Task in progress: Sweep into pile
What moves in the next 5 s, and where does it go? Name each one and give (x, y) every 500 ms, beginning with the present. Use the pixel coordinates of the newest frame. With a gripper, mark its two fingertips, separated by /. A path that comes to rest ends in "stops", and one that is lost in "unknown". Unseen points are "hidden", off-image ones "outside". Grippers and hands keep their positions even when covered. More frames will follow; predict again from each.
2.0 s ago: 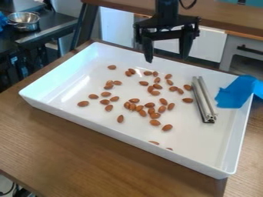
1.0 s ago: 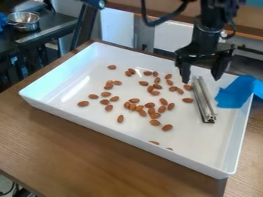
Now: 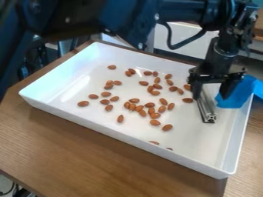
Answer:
silver metal bar: (204, 100) (206, 100) (197, 100) (170, 100) (142, 101) (120, 99) (96, 96) (67, 93) (88, 86) (152, 78) (191, 96)
brown almonds: (143, 98) (143, 98) (142, 98) (138, 98) (129, 100) (117, 99) (103, 98) (87, 95) stops
robot gripper: (196, 100)/(224, 99) (199, 102)/(219, 101) (190, 104)/(205, 102) (162, 104)/(177, 103) (135, 107)/(150, 106) (113, 104)/(128, 103) (89, 101)/(105, 99) (60, 97)/(76, 96) (80, 91)/(97, 90) (144, 84)/(161, 82) (181, 100)/(200, 99)

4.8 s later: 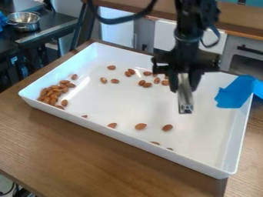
silver metal bar: (184, 87) (202, 108) (197, 122) (185, 130) (166, 121) (148, 116) (129, 113) (106, 106) (83, 99) (85, 95) (142, 90)
brown almonds: (85, 95) (85, 95) (85, 95) (85, 94) (84, 94) (83, 94) (80, 93) (77, 92) stops
robot gripper: (174, 92)/(193, 91) (191, 111)/(211, 112) (187, 125)/(206, 127) (175, 133)/(193, 137) (158, 126)/(175, 130) (141, 120)/(157, 124) (123, 114)/(138, 120) (99, 106)/(114, 112) (77, 98)/(90, 105) (77, 93)/(91, 100) (134, 92)/(150, 96)

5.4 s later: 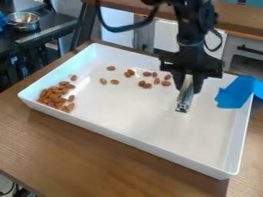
silver metal bar: (188, 87) (187, 87) (171, 90) (162, 85) (153, 79) (143, 75) (134, 70) (127, 64) (117, 66) (105, 70) (95, 74)
brown almonds: (77, 92) (77, 92) (77, 92) (78, 88) (78, 85) (77, 83) (76, 83) (75, 82) (73, 82) (70, 83) (69, 83)
white plastic tray: (142, 105) (142, 105) (142, 105) (142, 102) (143, 100) (143, 99) stops
robot gripper: (179, 90)/(196, 93) (179, 91)/(195, 93) (164, 94)/(180, 96) (155, 89)/(170, 91) (146, 85)/(160, 85) (137, 80)/(151, 79) (128, 76)/(141, 74) (122, 70)/(134, 66) (112, 72)/(123, 68) (100, 76)/(111, 71) (89, 79)/(101, 74)

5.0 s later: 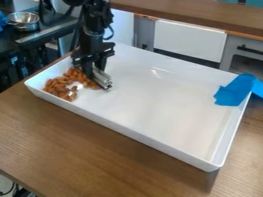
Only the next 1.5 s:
silver metal bar: (95, 74) (89, 74) (96, 63) (103, 52)
brown almonds: (69, 83) (66, 86) (66, 88) (66, 90)
robot gripper: (89, 79)/(101, 74) (84, 79)/(96, 74) (91, 67)/(102, 62) (98, 56)/(109, 50)

